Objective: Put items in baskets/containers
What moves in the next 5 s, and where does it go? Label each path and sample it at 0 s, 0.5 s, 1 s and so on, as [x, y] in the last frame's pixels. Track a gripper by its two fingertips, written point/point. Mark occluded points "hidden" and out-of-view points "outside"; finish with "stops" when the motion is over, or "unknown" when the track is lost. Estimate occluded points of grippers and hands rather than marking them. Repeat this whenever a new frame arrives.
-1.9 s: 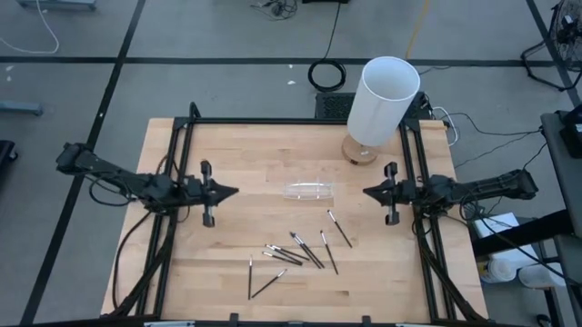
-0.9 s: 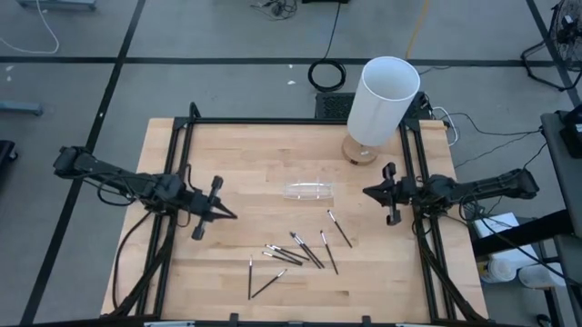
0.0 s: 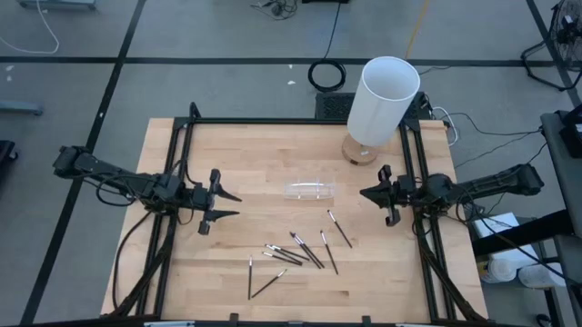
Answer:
black makeup brush: [340, 229] [340, 229] [340, 229] [340, 229] [340, 229] [341, 229] [341, 230] [342, 230] [342, 229] [331, 219] [300, 191]
robot's right gripper: [360, 193]/[360, 193] [352, 219]/[352, 219] [344, 222]/[344, 220] [336, 212]/[343, 200] [331, 212]/[338, 202] [329, 220]/[337, 210] [334, 227]/[339, 218] [342, 226]/[342, 226] [333, 222]/[333, 222] [317, 217]/[317, 217] [296, 174]/[296, 174]

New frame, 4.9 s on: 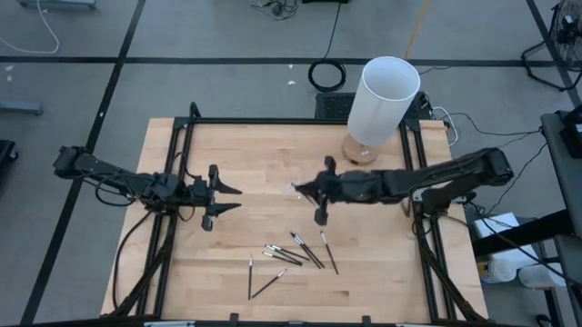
black makeup brush: [300, 192] [302, 187] [304, 183] stops
robot's right gripper: [296, 185]/[296, 185] [300, 159]/[300, 159] [307, 166]/[307, 166] [302, 171]/[302, 171] [301, 174]/[301, 174] [302, 174]/[302, 174] [302, 175]/[302, 174] [301, 179]/[304, 173] [304, 176]/[306, 170] [326, 193]/[326, 192] [340, 194]/[340, 194]

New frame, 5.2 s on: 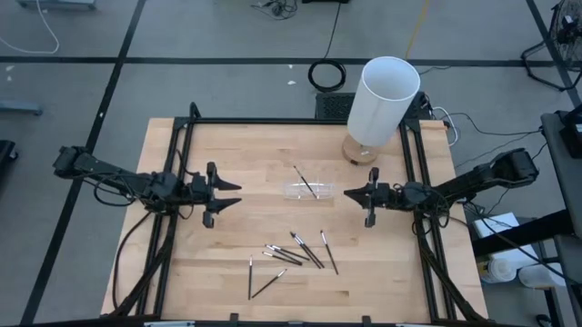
robot's left gripper: [242, 187]/[242, 199] [243, 189]/[243, 200] [243, 190]/[243, 202] [247, 219]/[246, 226] [256, 230]/[257, 238] [258, 232]/[257, 243] [258, 236]/[257, 247] [260, 230]/[260, 241] [262, 226]/[262, 237] [268, 201]/[270, 213] [269, 198]/[271, 209]
robot's right gripper: [344, 193]/[344, 193] [349, 187]/[349, 187] [359, 182]/[359, 182] [363, 182]/[363, 182] [358, 188]/[358, 188] [357, 192]/[357, 192] [357, 192]/[357, 192] [357, 192]/[357, 192] [356, 193]/[356, 193] [353, 195]/[353, 195] [351, 199]/[351, 198]

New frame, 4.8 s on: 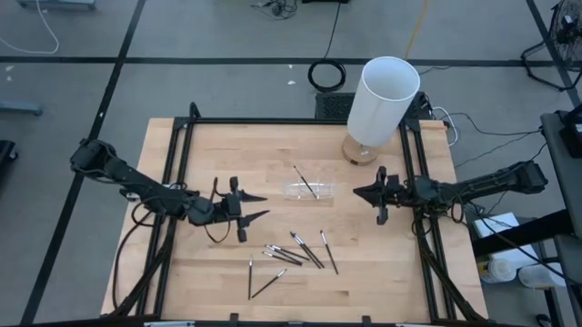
black makeup brush: [329, 253] [329, 253] [329, 253] [329, 253] [329, 253] [329, 253] [328, 253] hidden hidden [320, 243] [321, 230]
robot's right gripper: [354, 192]/[354, 192] [340, 207]/[340, 206] [321, 235]/[321, 235] [323, 244]/[324, 239] [319, 242]/[325, 230] [322, 243]/[329, 233] [328, 246]/[334, 235] [332, 245]/[333, 242] [330, 243]/[330, 243] [321, 239]/[321, 239] [310, 234]/[310, 234]

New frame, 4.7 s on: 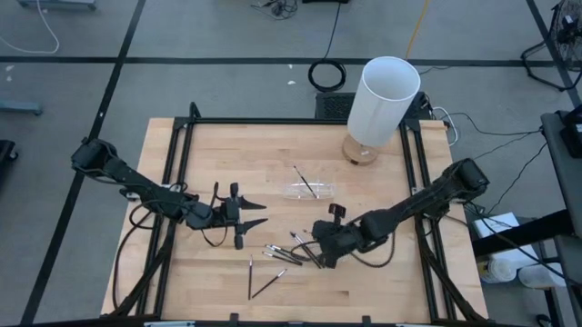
black makeup brush: [320, 243] [322, 221] [323, 200] [325, 179] [322, 176] [321, 178] stops
robot's right gripper: [314, 235]/[314, 235] [318, 223]/[318, 223] [326, 203]/[326, 203] [322, 172]/[322, 172] [316, 168]/[316, 168] [317, 172]/[317, 172] [316, 175]/[317, 175] [316, 176]/[317, 175] [316, 178]/[318, 173] [321, 183]/[323, 176] [333, 211]/[333, 210]

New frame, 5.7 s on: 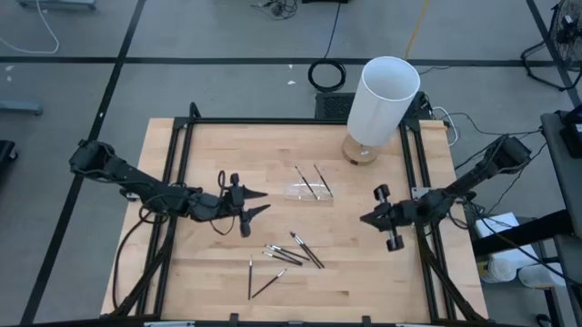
black makeup brush: [250, 277] [250, 277] [250, 277] [250, 277] [250, 277] [250, 277] [250, 277] [249, 276] [248, 274] [246, 267] [244, 262]
robot's left gripper: [269, 194]/[271, 205] [268, 195]/[271, 205] [268, 213]/[270, 223] [251, 254]/[256, 263] [275, 276]/[279, 286] [281, 265]/[286, 275] [276, 268]/[280, 277] [273, 272]/[277, 281] [276, 278]/[277, 280] [279, 283]/[279, 283] [282, 277]/[282, 277]
robot's right gripper: [362, 218]/[362, 218] [364, 206]/[364, 206] [364, 210]/[364, 210] [364, 210]/[364, 210] [361, 212]/[361, 212] stops

